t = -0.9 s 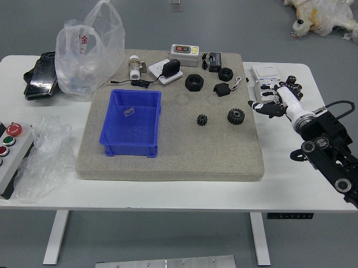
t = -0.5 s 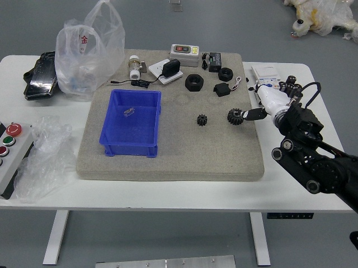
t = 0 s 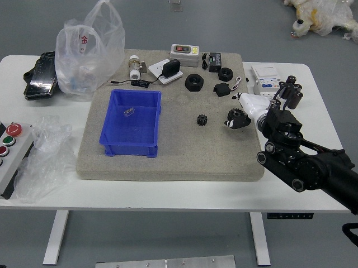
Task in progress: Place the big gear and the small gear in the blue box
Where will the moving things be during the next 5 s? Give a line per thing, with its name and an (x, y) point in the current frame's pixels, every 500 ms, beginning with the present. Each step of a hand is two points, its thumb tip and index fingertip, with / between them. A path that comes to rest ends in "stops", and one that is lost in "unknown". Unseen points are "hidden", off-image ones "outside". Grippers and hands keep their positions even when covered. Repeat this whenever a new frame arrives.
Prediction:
big black gear: (236, 117) (235, 117) (225, 111) (153, 102) (143, 120) (146, 123) (140, 127) stops
small black gear: (202, 120) (202, 120) (202, 120) hidden hidden hidden (202, 120) (202, 120) (202, 120) (201, 115) (167, 114)
black and white robot hand: (225, 123)/(233, 98) (228, 128)/(233, 109) (220, 119)/(223, 102) (153, 116)/(147, 92) (144, 132)/(136, 108) (150, 129)/(140, 99) (195, 107)/(198, 80) (195, 122)/(196, 98) (198, 127)/(198, 113) (198, 122)/(197, 110) (164, 122)/(162, 108)

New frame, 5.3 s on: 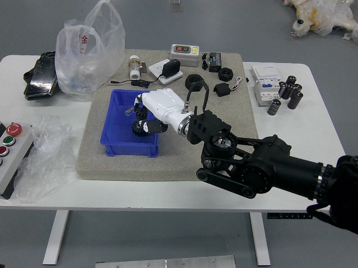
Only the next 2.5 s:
small black gear: (142, 114) (142, 133) (142, 143) stops
black and white robot hand: (138, 123)/(136, 108) (145, 133)/(138, 106) (162, 114)/(161, 84) (217, 90)/(215, 73) (297, 74)/(280, 73) (338, 78)/(304, 75)

